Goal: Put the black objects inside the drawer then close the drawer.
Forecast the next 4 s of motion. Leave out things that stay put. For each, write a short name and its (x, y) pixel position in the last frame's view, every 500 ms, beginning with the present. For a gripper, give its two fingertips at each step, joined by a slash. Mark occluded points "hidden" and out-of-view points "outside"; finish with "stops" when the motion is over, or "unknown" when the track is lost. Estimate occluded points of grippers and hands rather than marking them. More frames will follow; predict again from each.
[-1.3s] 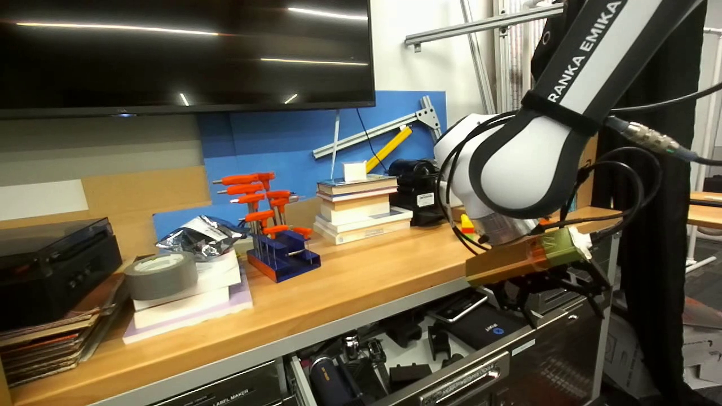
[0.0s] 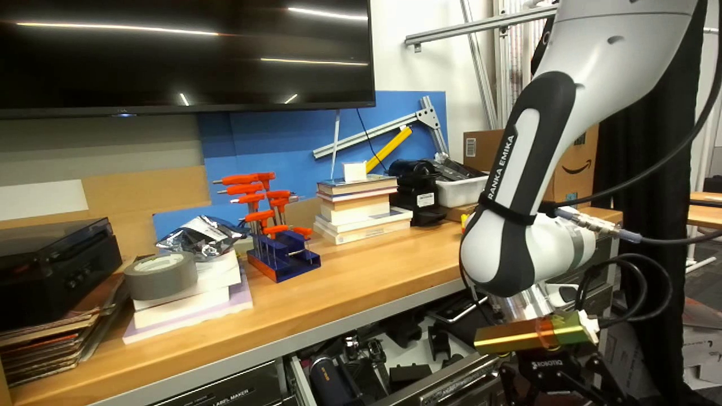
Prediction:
black metal drawer with silver handle: (415, 361) (410, 356) (405, 352) (398, 347) (390, 339) stops
gripper: outside outside outside/(467, 397) (472, 393)/(433, 370) (456, 384)/(419, 363) (499, 385)/(457, 369) (565, 366)/(510, 363) (570, 307)/(516, 317) (587, 231)/(535, 246)

